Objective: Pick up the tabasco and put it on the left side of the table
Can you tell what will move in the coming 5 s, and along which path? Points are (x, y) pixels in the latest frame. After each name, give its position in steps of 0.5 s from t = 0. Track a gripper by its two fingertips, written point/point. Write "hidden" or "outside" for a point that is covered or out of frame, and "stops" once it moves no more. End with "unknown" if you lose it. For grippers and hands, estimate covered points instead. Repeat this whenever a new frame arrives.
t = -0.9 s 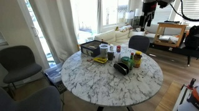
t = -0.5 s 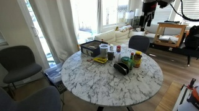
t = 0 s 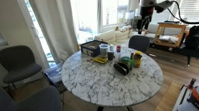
green Tabasco bottle: (131, 63) (131, 63) (131, 63) (131, 63) (131, 63) (131, 63) (131, 61) (132, 57) (132, 53) (117, 56) (102, 58)
gripper: (146, 29)/(140, 34) (142, 42)/(136, 45) (141, 42)/(135, 45) (138, 48)/(131, 51) (137, 53)/(131, 56) (135, 55)/(130, 58) (133, 56)/(131, 57) (135, 48)/(133, 49) (135, 43)/(133, 45) (120, 46)/(119, 48) (100, 49)/(99, 51)

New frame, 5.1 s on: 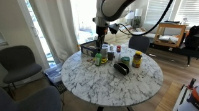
green Tabasco bottle: (98, 58) (94, 58) (88, 59) (80, 63) (80, 65) (81, 68) stops
gripper: (100, 49)/(99, 51) (99, 48)/(98, 50) (88, 50)/(87, 52) (79, 54)/(78, 56) (79, 56)/(77, 58) (80, 59)/(79, 61) (79, 61)/(77, 62) (79, 60)/(77, 62) (80, 60)/(78, 62) (81, 59)/(77, 62) (79, 46)/(73, 51)

